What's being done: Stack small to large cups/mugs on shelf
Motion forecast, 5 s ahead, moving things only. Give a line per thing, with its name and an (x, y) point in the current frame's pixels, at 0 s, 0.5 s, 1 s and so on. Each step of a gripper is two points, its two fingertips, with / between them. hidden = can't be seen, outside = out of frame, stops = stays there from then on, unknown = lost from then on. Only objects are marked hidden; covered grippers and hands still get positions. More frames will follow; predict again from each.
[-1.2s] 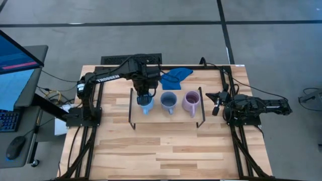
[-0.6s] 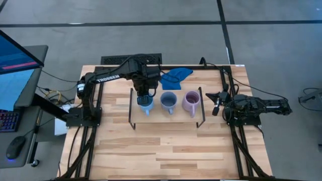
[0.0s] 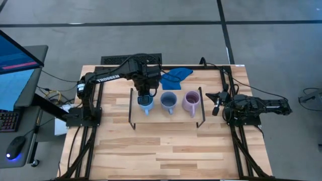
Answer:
robot's left gripper: (147, 93)/(147, 94) (146, 92)/(146, 95) (147, 89)/(147, 94) (148, 73)/(149, 79) (137, 72)/(138, 78) (121, 78)/(122, 83) (118, 83)/(120, 88) (119, 87)/(121, 91) (119, 86)/(121, 90) (122, 91)/(124, 96) (123, 92)/(124, 96)
robot's right gripper: (205, 94)/(206, 94) (205, 94)/(206, 94) (205, 94)/(206, 94) (205, 94)/(206, 94) (206, 92)/(206, 91) (209, 83)/(210, 83) (210, 81)/(210, 81) (208, 83)/(208, 83) stops

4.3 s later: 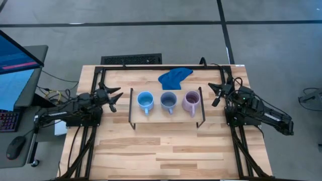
robot's left gripper: (121, 88)/(123, 92) (123, 92)/(124, 96) stops

